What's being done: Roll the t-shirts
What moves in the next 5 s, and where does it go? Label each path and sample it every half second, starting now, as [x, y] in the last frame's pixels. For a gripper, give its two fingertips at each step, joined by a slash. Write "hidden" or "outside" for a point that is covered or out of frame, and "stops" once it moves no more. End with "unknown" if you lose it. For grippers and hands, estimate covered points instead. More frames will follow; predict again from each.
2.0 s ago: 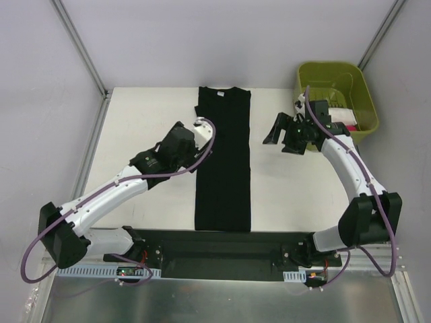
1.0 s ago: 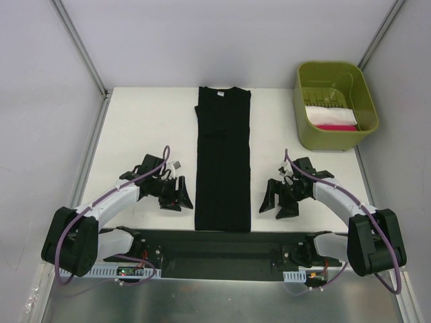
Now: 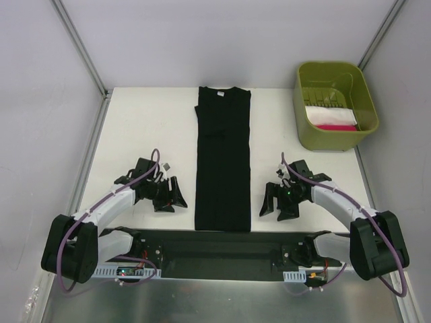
black t-shirt: [223, 159] [223, 159] [223, 159] [223, 159] [223, 159] [224, 155] [224, 149] [224, 144] stops
robot's left gripper: [174, 209]/[186, 205] [184, 218]/[194, 214] [189, 223]/[196, 221] [191, 224]/[197, 222] [195, 222]/[196, 221] [200, 209]/[201, 209] [201, 197]/[202, 197] [195, 191]/[196, 191] [195, 184]/[196, 183] [192, 174]/[198, 172] [204, 188]/[205, 188]
robot's right gripper: [260, 214]/[277, 219] [248, 218]/[260, 222] [245, 225]/[253, 227] [246, 226]/[252, 227] [249, 226]/[249, 226] [250, 216]/[250, 216] [254, 206]/[254, 206] [251, 195]/[251, 195] [247, 187]/[247, 187] [249, 174]/[257, 174] [240, 193]/[241, 193]

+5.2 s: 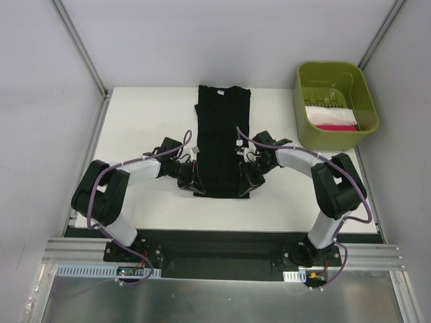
robot's left gripper: [204, 191]/[205, 191] [209, 168]/[210, 168] [209, 181]/[214, 186] [203, 185]/[203, 201] [205, 191]/[204, 195] [207, 189]/[207, 191] [206, 195]/[206, 196] [204, 189]/[204, 191] [191, 189]/[193, 209] [199, 183]/[199, 201] [205, 194]/[205, 196]
robot's right gripper: [239, 194]/[240, 194] [238, 173]/[238, 173] [247, 176]/[253, 174] [257, 167]/[269, 158] [257, 178]/[266, 163] [249, 210]/[249, 191] [242, 207]/[242, 189] [234, 197]/[234, 191] [231, 190]/[231, 189] [232, 193]/[232, 192] [235, 196]/[235, 195]

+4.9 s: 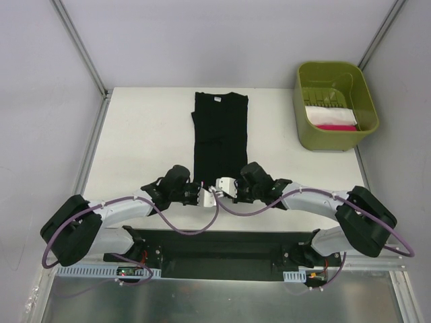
black t-shirt: [220, 145] [221, 150] [222, 156] stops
robot's left gripper: [204, 191]/[204, 194] [208, 199]/[208, 200] [208, 195]/[208, 196] [210, 185]/[210, 186] [205, 183]/[207, 186] [195, 184]/[199, 191] [192, 182]/[196, 198] [206, 187]/[205, 203] [207, 191]/[207, 193] [210, 185]/[210, 187] [211, 188]/[211, 189]
robot's right gripper: [234, 195]/[234, 194] [241, 201]/[241, 200] [241, 198]/[241, 197] [242, 191]/[242, 190] [240, 189]/[240, 188] [240, 189]/[240, 189] [239, 189]/[239, 189] [239, 189]/[239, 189] [237, 185]/[244, 184] [265, 138]/[279, 118] [246, 198]/[249, 174]

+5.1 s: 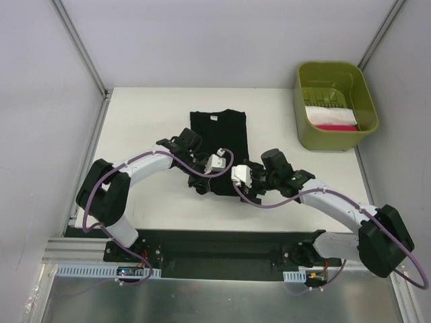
black t-shirt: [220, 154] [220, 155] [223, 163] [224, 164] [224, 164] [224, 160] [224, 158] [224, 157] [221, 158] [218, 160] [216, 163]
robot's left gripper: [211, 188]/[211, 189] [209, 189]/[209, 191] [208, 195]/[208, 196] [207, 192]/[207, 192] [189, 177]/[192, 179] [197, 178]/[198, 196] [206, 188]/[203, 204] [209, 188]/[208, 191] [209, 192]/[208, 193] stops
robot's right gripper: [242, 198]/[242, 175] [239, 199]/[238, 187] [243, 203]/[243, 201] [245, 202]/[244, 201] [241, 198]/[241, 197] [241, 192]/[241, 193] [240, 191]/[240, 191] [239, 190]/[240, 190] [269, 160]/[279, 150] [253, 203]/[253, 180] [245, 208]/[239, 187]

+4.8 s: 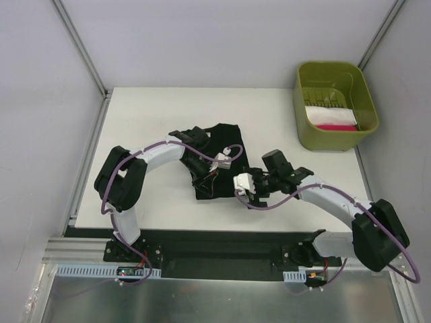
black t-shirt: [218, 162] [214, 163] [219, 170] [218, 171] [215, 171] [213, 172] [213, 172] [213, 172] [217, 169] [215, 171] [214, 174]
robot's left gripper: [213, 194]/[213, 195] [208, 195]/[208, 196] [203, 191]/[203, 192] [202, 190]/[202, 190] [189, 185]/[191, 184] [165, 184]/[171, 186] [188, 181]/[189, 197] [196, 194]/[193, 208] [197, 193]/[197, 195] [199, 197]/[198, 199] [202, 198]/[202, 199]
robot's right gripper: [247, 205]/[243, 182] [237, 195]/[236, 189] [238, 196]/[238, 194] [237, 199]/[236, 198] [232, 194]/[232, 194] [232, 194]/[232, 194] [231, 195]/[232, 195] [231, 195]/[232, 195] [226, 190]/[231, 191] [272, 148]/[287, 132] [251, 200]/[253, 181]

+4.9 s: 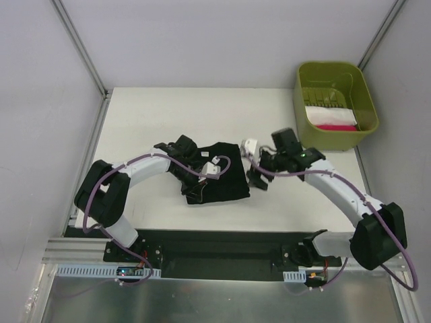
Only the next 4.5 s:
black t-shirt: [215, 174] [213, 174] [213, 174] [215, 180] [217, 186] [215, 184] [214, 183] stops
robot's left gripper: [202, 198]/[202, 199] [202, 197]/[202, 198] [202, 195]/[202, 196] [200, 195]/[200, 196] [200, 194]/[201, 194] [186, 178]/[189, 178] [192, 184]/[193, 202] [195, 191]/[193, 208] [197, 195]/[196, 198] [200, 193]/[200, 196]
robot's right gripper: [248, 183]/[253, 165] [243, 196]/[241, 176] [235, 202]/[232, 186] [232, 195]/[231, 192] [236, 201]/[235, 200] [230, 195]/[231, 195] [228, 197]/[229, 197] [228, 197]/[229, 197] [228, 194]/[232, 193] [262, 163]/[270, 145]

